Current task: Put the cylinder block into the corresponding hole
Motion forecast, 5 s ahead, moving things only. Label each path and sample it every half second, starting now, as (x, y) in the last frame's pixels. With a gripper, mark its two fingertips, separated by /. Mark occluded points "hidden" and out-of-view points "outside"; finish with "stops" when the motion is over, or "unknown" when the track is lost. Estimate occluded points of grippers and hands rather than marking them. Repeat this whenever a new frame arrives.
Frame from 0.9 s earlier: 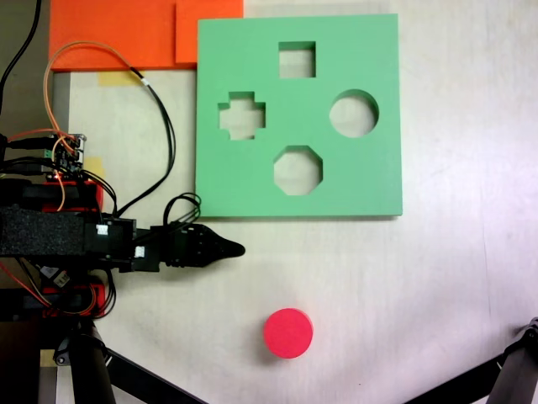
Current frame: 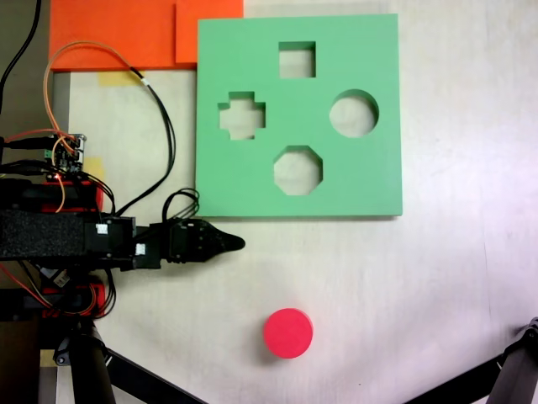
red cylinder block: (288, 333) (288, 333) (288, 333) (288, 333) (288, 333) (296, 335) (303, 334) (313, 259) (333, 161) (347, 118) (356, 99)
black robot gripper: (245, 242)/(245, 244) (250, 226)/(246, 273) (251, 233)/(241, 289) (272, 256)/(237, 324) (305, 291)/(256, 357) (323, 313)/(285, 368) (328, 316)/(299, 367) (333, 232)/(321, 294) (340, 129)/(351, 195) (346, 87)/(368, 147) (352, 70)/(377, 126)

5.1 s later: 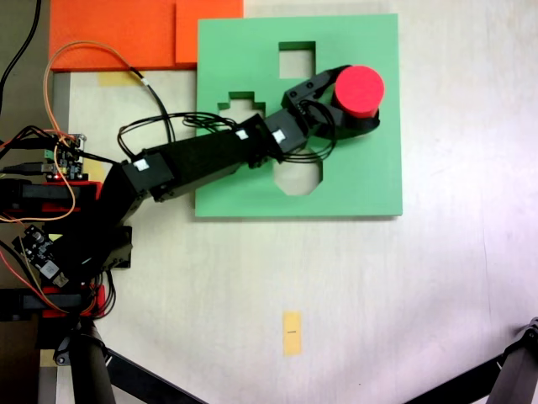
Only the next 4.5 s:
red cylinder block: (358, 95) (361, 94) (364, 95) (364, 102) (361, 104) (359, 106) stops
black robot gripper: (353, 66)/(379, 122) (356, 66)/(382, 121) (359, 66)/(385, 121) (360, 73)/(384, 129) (348, 77)/(367, 144) (337, 82)/(351, 159) (317, 116)/(324, 185) (270, 222)/(270, 233) (246, 241)/(246, 243) (245, 240)/(245, 242)

